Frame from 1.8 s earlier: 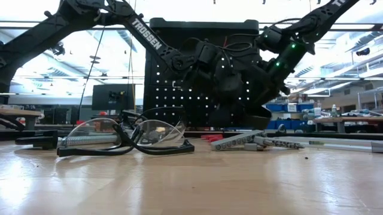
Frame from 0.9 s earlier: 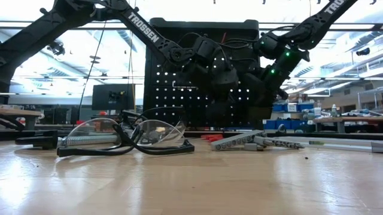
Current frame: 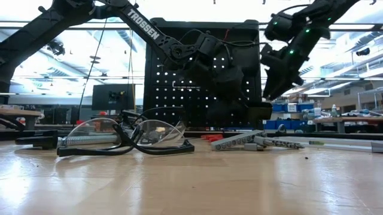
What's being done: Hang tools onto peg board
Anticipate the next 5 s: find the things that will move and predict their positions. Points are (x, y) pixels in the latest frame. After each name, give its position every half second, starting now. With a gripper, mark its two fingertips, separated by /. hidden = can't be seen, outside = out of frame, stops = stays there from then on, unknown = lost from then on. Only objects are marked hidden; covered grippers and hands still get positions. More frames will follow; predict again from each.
black plastic bin: (257, 112) (257, 112) (257, 112) (257, 113) (257, 105) (254, 103) (249, 110) (247, 113) (247, 105) (246, 106) (253, 116)
robot's left gripper: (246, 99)/(244, 108) (253, 93)/(251, 103) (257, 100)/(257, 108) (250, 110)/(250, 112) (251, 102)/(251, 102) (246, 96)/(246, 96) (232, 109)/(232, 109) (234, 106)/(234, 106) (237, 91)/(237, 91) (234, 94)/(234, 98) (228, 91)/(228, 97)
robot's right gripper: (263, 98)/(269, 101) (269, 94)/(276, 96) (277, 81)/(283, 84) (275, 81)/(281, 84) (274, 80)/(281, 83) (267, 89)/(274, 91) (263, 89)/(270, 91) (262, 94)/(265, 94) (259, 91)/(261, 90) (263, 95)/(266, 94) (262, 95)/(266, 95)

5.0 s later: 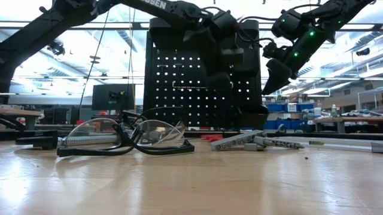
robot's left gripper: (228, 91)/(228, 97) (228, 94)/(228, 94) (216, 77)/(217, 77) (202, 75)/(203, 75) (201, 72)/(202, 72) (205, 63)/(207, 63) (203, 69)/(205, 69) (199, 80)/(200, 81) (198, 72)/(199, 73) stops
robot's right gripper: (262, 95)/(266, 95) (254, 91)/(259, 93) (250, 95)/(255, 96) (240, 112)/(247, 112) (240, 114)/(251, 115) (241, 112)/(255, 115) (239, 119)/(252, 122) (240, 124)/(253, 126) (243, 124)/(245, 124) (234, 123)/(235, 123) (241, 117)/(248, 118)

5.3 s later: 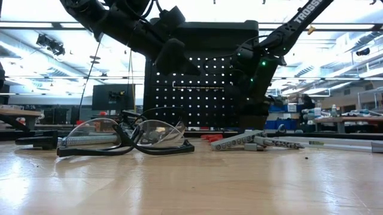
robot's left gripper: (198, 72)/(199, 73) (199, 68)/(201, 69) (200, 67)/(201, 67) (200, 67)/(201, 68) (200, 67)/(201, 68) (197, 72)/(198, 73) (194, 85)/(195, 84) (188, 84)/(188, 83) (182, 89)/(183, 88) (182, 84)/(183, 83) (181, 87)/(182, 87)
robot's right gripper: (238, 118)/(251, 121) (244, 123)/(255, 125) (241, 120)/(250, 122) (246, 130)/(249, 131) (246, 117)/(246, 117) (249, 104)/(251, 104) (245, 73)/(248, 73) (231, 44)/(239, 40) (222, 52)/(236, 48) (222, 66)/(235, 61) (216, 67)/(226, 63)

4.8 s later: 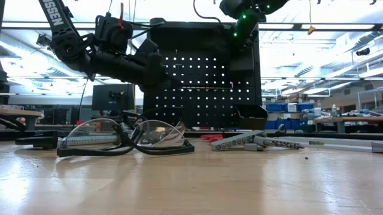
robot's right gripper: (217, 67)/(228, 64) (216, 66)/(226, 63) (216, 64)/(226, 61) (213, 63)/(222, 60) (213, 60)/(222, 59) (213, 59)/(222, 57) (213, 57)/(221, 55) (212, 53)/(220, 52) (219, 52)/(226, 50) (221, 50)/(228, 48) (219, 57)/(223, 56)

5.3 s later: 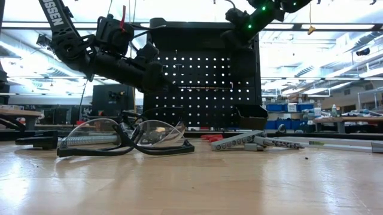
slim dark hand tool: hidden (240, 46) (244, 26) (264, 63) hidden hidden hidden hidden hidden hidden hidden
robot's left gripper: (179, 91)/(180, 91) (179, 91)/(180, 91) (178, 87)/(179, 87) (178, 86)/(179, 86) (178, 91)/(179, 90) (179, 87)/(180, 87) (180, 92)/(181, 92) (183, 86)/(184, 85) (184, 82)/(185, 81) (186, 77)/(187, 77) (186, 77)/(187, 77)
robot's right gripper: (223, 52)/(223, 51) (224, 33)/(225, 33) outside (255, 81)/(256, 82) (258, 112)/(265, 116) (253, 101)/(263, 104) (249, 93)/(258, 97) (252, 101)/(260, 103) (244, 99)/(252, 96) (239, 111)/(250, 109) (239, 113)/(251, 113)

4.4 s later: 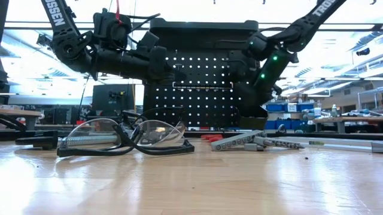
robot's left gripper: (186, 77)/(187, 77) (185, 77)/(187, 77) (186, 74)/(187, 74) (187, 73)/(188, 72) (188, 70)/(189, 69) stops
robot's right gripper: (241, 111)/(252, 109) (239, 112)/(251, 112) (239, 114)/(252, 116) (239, 115)/(253, 117) (244, 117)/(256, 119) (240, 115)/(252, 116) (239, 108)/(251, 109) (241, 112)/(252, 113) (237, 120)/(248, 119) (241, 124)/(250, 124) (239, 127)/(246, 126)

